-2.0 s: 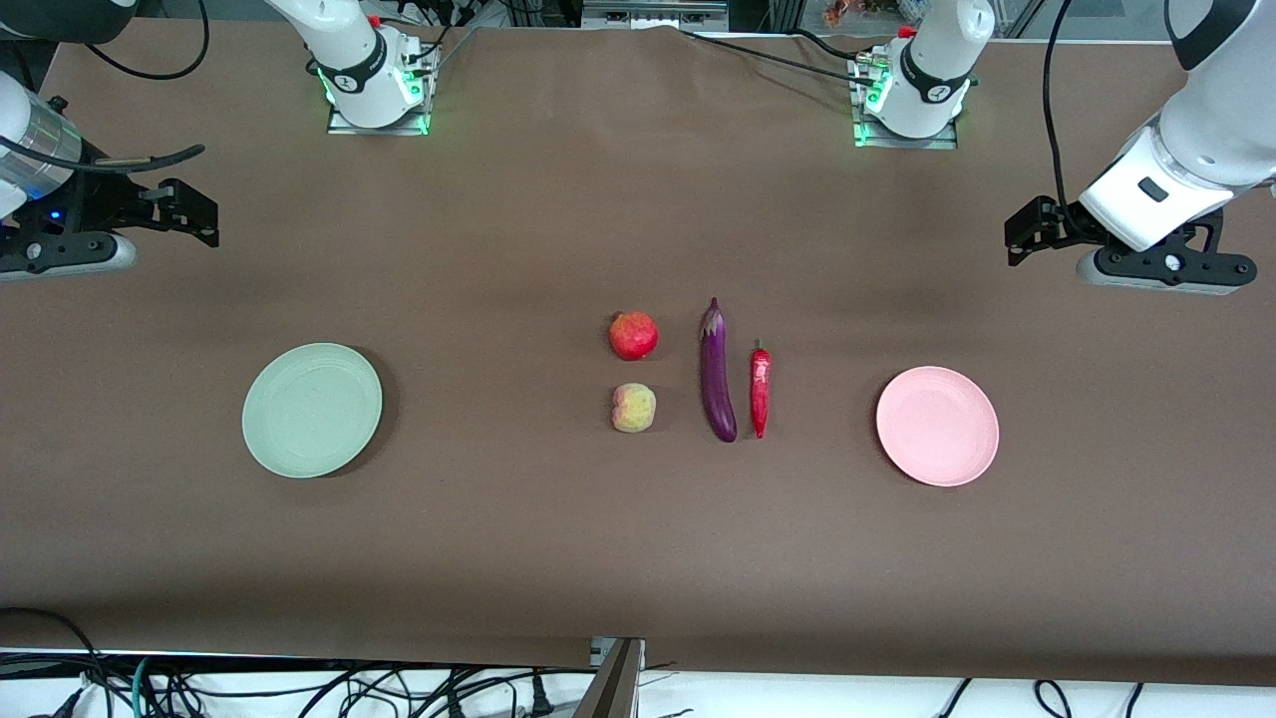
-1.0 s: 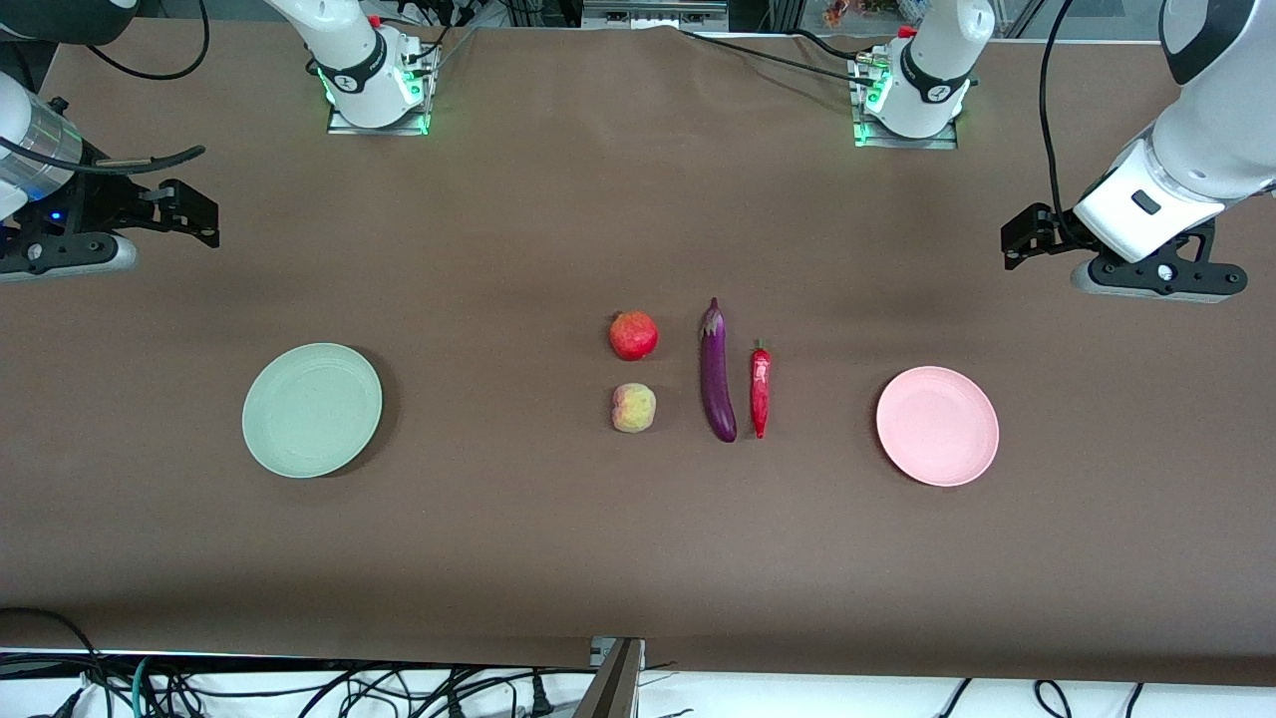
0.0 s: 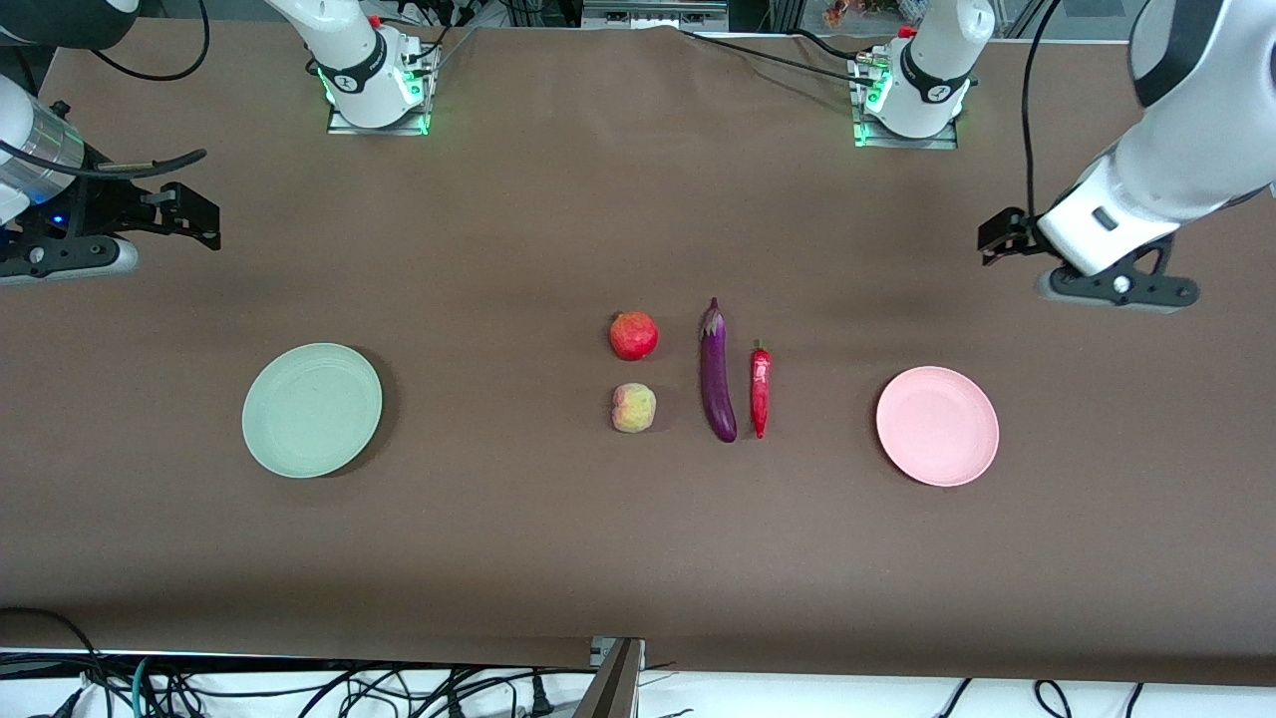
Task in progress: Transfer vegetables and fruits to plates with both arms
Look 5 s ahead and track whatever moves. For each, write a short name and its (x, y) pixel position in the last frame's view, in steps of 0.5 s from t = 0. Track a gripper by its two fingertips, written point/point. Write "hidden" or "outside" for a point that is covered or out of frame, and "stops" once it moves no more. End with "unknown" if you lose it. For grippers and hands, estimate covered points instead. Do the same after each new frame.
red chili pepper: (760, 389) (760, 389) (760, 389) (760, 389) (760, 389) (760, 389) (787, 396) (858, 414) (930, 433) (958, 441) (965, 443)
robot's left gripper: (987, 258)/(1064, 266) (879, 346)/(941, 359) (764, 378)/(819, 393) (741, 371)/(792, 380) (738, 368)/(785, 377) (750, 372)/(770, 376) (769, 374)/(783, 377) (874, 396)/(889, 401) (946, 416)/(960, 425) (963, 420)/(976, 428) (962, 415)/(997, 437)
robot's right gripper: (131, 252)/(214, 244) (138, 260)/(219, 251) (171, 283)/(247, 273) (251, 312)/(320, 298) (406, 317)/(471, 312) (538, 326)/(596, 326) (584, 328)/(638, 330) (602, 327)/(653, 330) (605, 331)/(656, 334) (612, 334)/(657, 335) (599, 334)/(646, 336)

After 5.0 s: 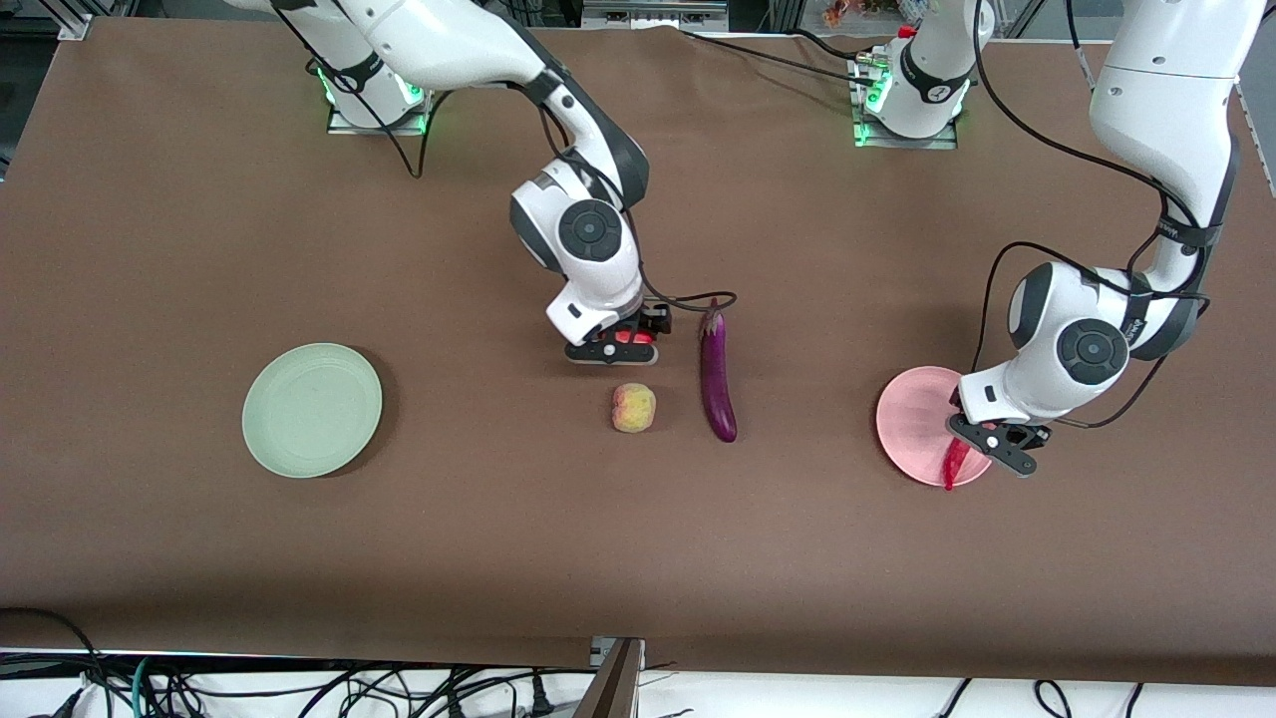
red pomegranate: (630, 335) (480, 386) (345, 408) (294, 417) (285, 419) hidden hidden (281, 417) stops
purple eggplant: (716, 373) (716, 373) (716, 373) (716, 373) (720, 373) (737, 372) (783, 378) (900, 400) (932, 405) stops
robot's left gripper: (962, 415)/(995, 436) (911, 406)/(959, 438) (798, 381)/(852, 396) (712, 373)/(764, 377) (698, 379)/(748, 380) (702, 383)/(726, 384) (759, 383)/(781, 385) (899, 403)/(920, 411) (920, 406)/(942, 417) (906, 398)/(958, 425) (929, 404)/(990, 432)
robot's right gripper: (602, 335)/(649, 336) (449, 376)/(501, 372) (311, 404)/(360, 393) (264, 417)/(312, 406) (264, 419)/(310, 408) (257, 441)/(312, 427) (377, 428)/(434, 423) (521, 406)/(576, 413) (593, 394)/(646, 399) (597, 408)/(649, 411) (605, 411)/(657, 412)

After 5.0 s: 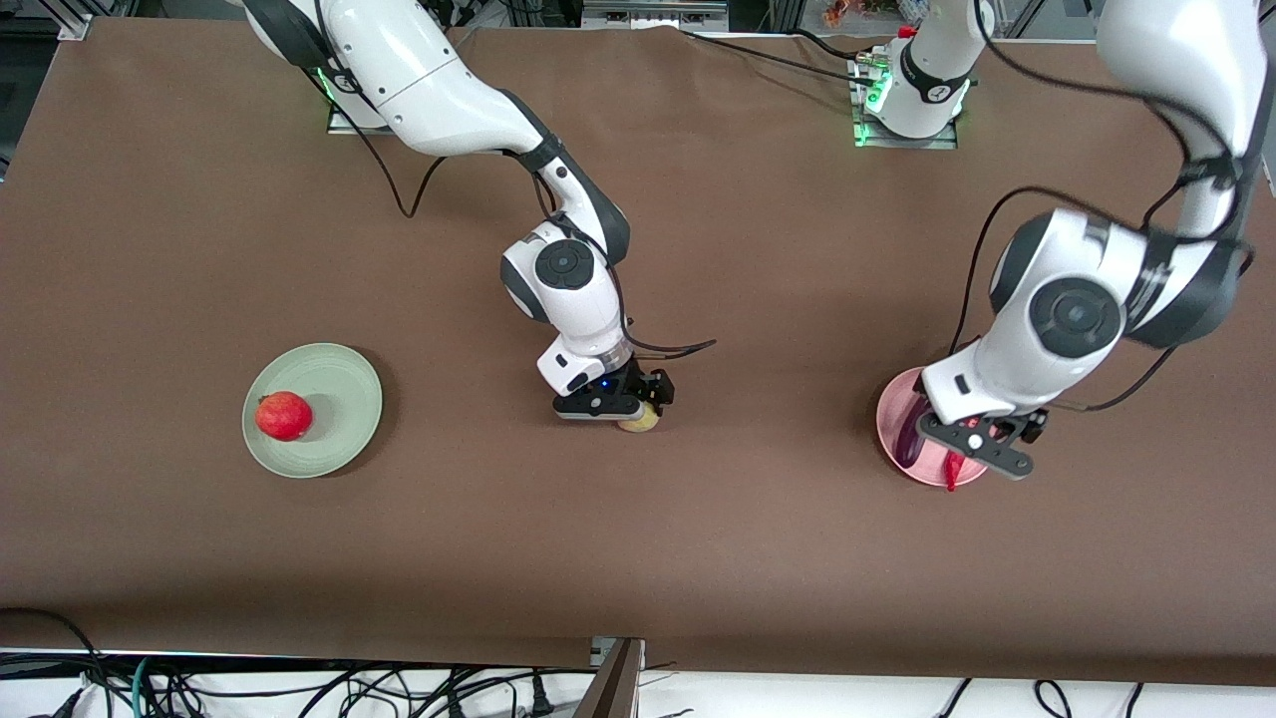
yellow peach: (634, 407) (634, 407) (634, 407) hidden (418, 404) (356, 402) (335, 401) stops
robot's left gripper: (933, 400)/(996, 428) (1027, 313)/(1114, 335) (1035, 267)/(1116, 276) (1022, 244)/(1104, 253) stops
robot's right gripper: (605, 411)/(657, 412) (611, 417)/(656, 418) (608, 425)/(648, 425) (509, 417)/(555, 417) (366, 422)/(413, 413) (314, 419)/(358, 410) (318, 420)/(361, 412) (273, 422)/(333, 411) (190, 344)/(264, 332) (154, 282)/(234, 269) (98, 220)/(181, 211)

